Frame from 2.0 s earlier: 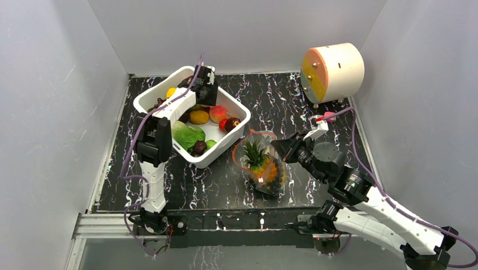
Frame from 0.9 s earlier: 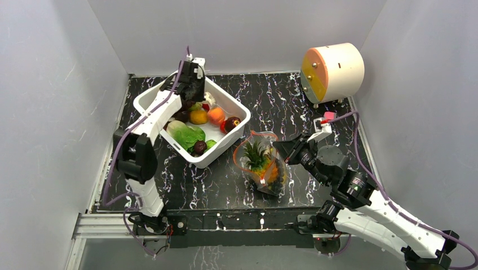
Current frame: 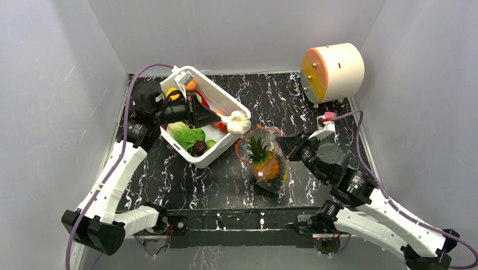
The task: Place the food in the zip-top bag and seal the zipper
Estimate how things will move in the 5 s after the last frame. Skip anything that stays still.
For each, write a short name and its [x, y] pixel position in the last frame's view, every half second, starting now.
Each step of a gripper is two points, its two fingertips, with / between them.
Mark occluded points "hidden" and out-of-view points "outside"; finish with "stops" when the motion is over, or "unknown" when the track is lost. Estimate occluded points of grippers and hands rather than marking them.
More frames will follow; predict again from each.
clear zip-top bag with orange zipper: [263, 158] [261, 156] [261, 157] [259, 157] [254, 157] [253, 156] [249, 153] [255, 155] [257, 155] [262, 156] [265, 155]
white garlic bulb: [238, 122] [253, 146] [260, 144] [259, 145] [257, 142] [255, 142] [256, 142] [261, 144] [266, 144] [272, 145] [275, 144]
toy pineapple: [264, 160] [264, 160] [264, 161] [260, 160] [254, 160] [253, 161] [250, 159] [254, 158] [257, 159] [263, 158] [265, 157]
small blue-black grape bunch: [277, 181] [275, 178] [275, 180] [274, 178] [266, 177] [268, 175] [261, 174] [270, 175] [273, 175] [278, 177] [280, 176]
yellow banana: [283, 170] [278, 161] [281, 168] [280, 166] [274, 171] [276, 168] [268, 164] [276, 169] [278, 166] [283, 170] [285, 172]
robot's left gripper: [220, 118]/[220, 118] [237, 139]/[237, 139] [250, 134]/[250, 134] [249, 136]/[249, 137] [255, 136]/[255, 136] [254, 139]/[256, 143] [246, 130]/[254, 139] [228, 121]/[236, 125] [199, 113]/[212, 115] [181, 118]/[196, 116] [182, 127]/[193, 124]
robot's right gripper: [277, 138]/[277, 138] [276, 135]/[276, 135] [271, 136]/[271, 136] [269, 135]/[269, 135] [264, 132]/[264, 132] [259, 130]/[259, 130] [262, 131]/[262, 131] [266, 132]/[266, 132] [271, 133]/[271, 133] [279, 133]/[279, 133] [281, 133]/[281, 133]

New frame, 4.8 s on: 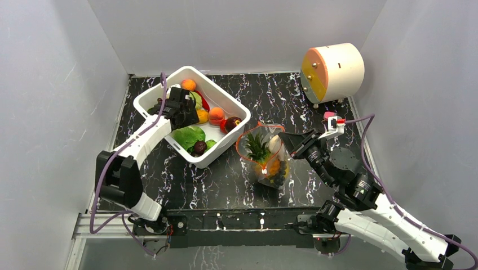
orange-red peach: [217, 115] [217, 115] [217, 115] [216, 117] [215, 116] [213, 114] [215, 111] [234, 132] [249, 146] [258, 151] [261, 151]
robot's left gripper: [180, 124]/[193, 120] [185, 120]/[197, 118] [194, 107]/[209, 106] [206, 114]/[221, 114] [209, 115]/[222, 115] [205, 111]/[218, 112] [202, 107]/[216, 108] [214, 123]/[223, 125] [239, 142]/[244, 149] [246, 147]/[254, 155] [254, 150]/[262, 159]
robot's right gripper: [280, 133]/[280, 133] [281, 133]/[281, 133] [278, 134]/[278, 134] [279, 134]/[279, 134] [279, 135]/[279, 135] [279, 135]/[279, 135] [277, 135]/[277, 135] [275, 137]/[275, 137] [273, 137]/[273, 137] [272, 137]/[272, 137] [269, 139]/[269, 139]

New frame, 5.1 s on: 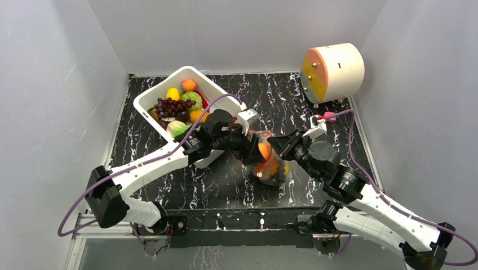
clear zip-top bag with orange zipper: [267, 158] [261, 161] [260, 161] [260, 161] [258, 164] [254, 168] [252, 168] [250, 168] [251, 163] [251, 159] [253, 157]
orange-red peach: [261, 151] [261, 149] [258, 149] [259, 149] [255, 152] [249, 157] [248, 157] [248, 156] [252, 149] [255, 143] [257, 139]
toy pineapple: [266, 164] [260, 166] [259, 166] [259, 167] [255, 170] [251, 174] [250, 174] [249, 174] [249, 171] [250, 168] [251, 166]
small blue-black grape bunch: [279, 175] [273, 181] [272, 181] [273, 180] [269, 182] [265, 185] stops
yellow banana: [286, 168] [279, 173] [278, 174] [279, 173] [275, 174] [269, 176] [267, 177] [266, 179] hidden hidden hidden
robot's left gripper: [256, 151]/[264, 160] [253, 146]/[265, 158] [249, 143]/[263, 156] [243, 144]/[253, 157] [242, 158]/[242, 174] [245, 168]/[243, 182] [247, 175]/[245, 184] [248, 181]/[248, 181] [250, 176]/[250, 176] [256, 163]/[256, 163] [260, 157]/[260, 157]
robot's right gripper: [269, 138]/[269, 138] [269, 138]/[269, 138] [269, 137]/[269, 137] [269, 138]/[269, 138] [265, 140]/[265, 140] [257, 143]/[257, 143] [254, 144]/[254, 144] [252, 143]/[252, 143] [263, 141]/[274, 136] [263, 160]/[271, 148] [264, 166]/[270, 154]

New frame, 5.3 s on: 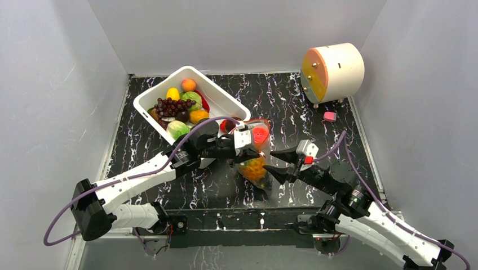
clear zip-top bag with orange zipper: [254, 156] [255, 155] [255, 158] [253, 162] [252, 164] [252, 168] [252, 171] [252, 168] [252, 167] [255, 174] [254, 179]
orange-red peach: [259, 136] [258, 137] [258, 140] [257, 142] [256, 143] [251, 146] [247, 149] [252, 146] [253, 146] [246, 154] [239, 161]
toy pineapple: [252, 165] [254, 166] [254, 167] [253, 170] [252, 172] [252, 174] [252, 175] [252, 174] [251, 174] [255, 179] [255, 183]
small blue-black grape bunch: [265, 183] [267, 183] [267, 187] [266, 190] [265, 191] [269, 191] [272, 190] [268, 193] [267, 194] [277, 194] [280, 195]
robot's left gripper: [260, 156]/[260, 156] [262, 155]/[262, 155] [257, 148]/[257, 166] [262, 158]/[258, 171] [263, 163]/[259, 172] [263, 165]/[262, 168] [264, 162]/[264, 163] [262, 160]/[262, 161] [263, 159]/[263, 160] [264, 157]/[264, 158] [263, 155]/[263, 156]
robot's right gripper: [263, 164]/[269, 154] [264, 156]/[265, 155] [266, 160]/[266, 160] [262, 168]/[262, 168] [260, 169]/[260, 169] [260, 169]/[260, 169] [267, 163]/[267, 163] [269, 165]/[270, 163] [262, 167]/[265, 159] [264, 159]/[264, 159] [275, 156]/[275, 156]

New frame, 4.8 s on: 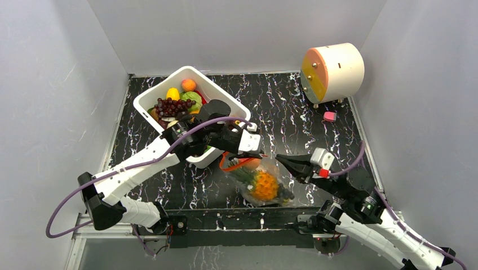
clear zip-top bag with orange zipper: [257, 178] [250, 178] [246, 177] [246, 176] [246, 176] [243, 177] [241, 176] [251, 179] [247, 182] [241, 181] [241, 181]
orange-red peach: [242, 159] [237, 163] [234, 166] [235, 165] [235, 163] [233, 163] [232, 162] [235, 165] [232, 170] [227, 175] [227, 175]
toy pineapple: [257, 182] [253, 182] [252, 180] [251, 179] [248, 178] [246, 179] [245, 177] [253, 181] [251, 183] stops
small blue-black grape bunch: [282, 195] hidden hidden hidden [273, 182] [270, 183] [269, 180] [281, 186] [279, 186] hidden hidden
robot's left gripper: [263, 156]/[263, 156] [260, 158]/[260, 158] [261, 159]/[261, 159] [260, 157]/[260, 157] [255, 156]/[255, 157] [256, 160]/[256, 160] [254, 159]/[254, 159] [252, 158]/[252, 159] [245, 165]/[244, 165] stops
robot's right gripper: [275, 156]/[275, 156] [267, 162]/[269, 156] [260, 162]/[262, 157] [261, 157]/[261, 157] [268, 154]/[268, 154] [255, 164]/[258, 154] [252, 159]/[252, 159] [260, 161]/[260, 161] [262, 165]/[264, 159] [247, 166]/[249, 157] [246, 163]/[246, 163]

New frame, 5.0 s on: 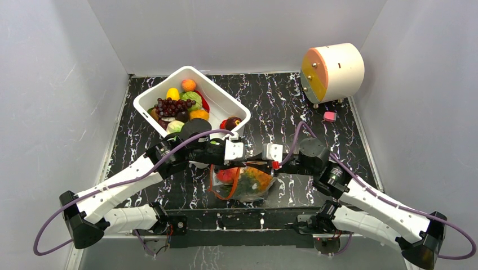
clear zip-top bag with orange zipper: [241, 181] [241, 179] [240, 175] [241, 175] [240, 174] [226, 181] [229, 181] [230, 181] [232, 181] [233, 178] [235, 175]
white garlic bulb: hidden hidden [224, 190] [228, 190] [228, 189] [211, 195] [214, 195] [218, 195] [220, 193] stops
orange-red peach: [227, 175] [228, 170] [229, 162] [230, 164] [229, 166] [217, 172] [217, 172] [219, 172] [220, 171] [221, 169] [225, 166]
toy pineapple: [249, 181] [248, 180] [243, 177] [246, 176] [246, 175] [230, 183] [233, 183] [235, 182] [237, 181] [237, 178] [240, 175]
small blue-black grape bunch: hidden hidden [264, 181] [268, 177] [267, 175] [250, 186] [253, 185] [257, 184] [259, 182] [259, 179] [261, 176]
robot's left gripper: [247, 164]/[247, 164] [249, 160]/[249, 160] [249, 155]/[249, 155] [247, 157]/[247, 157] [243, 157]/[243, 158] [235, 163]/[235, 163] [236, 163]/[236, 164] [237, 163]/[237, 163] [237, 162]/[237, 162] [238, 158]/[238, 159] [237, 156]/[237, 156]
robot's right gripper: [246, 163]/[246, 162] [251, 158]/[251, 158] [258, 152]/[258, 152] [266, 154]/[266, 154] [274, 153]/[274, 153] [263, 160]/[269, 148] [249, 166]/[250, 153] [239, 164]/[240, 154] [237, 160]/[237, 159] [246, 156]/[246, 156] [254, 151]/[254, 151]

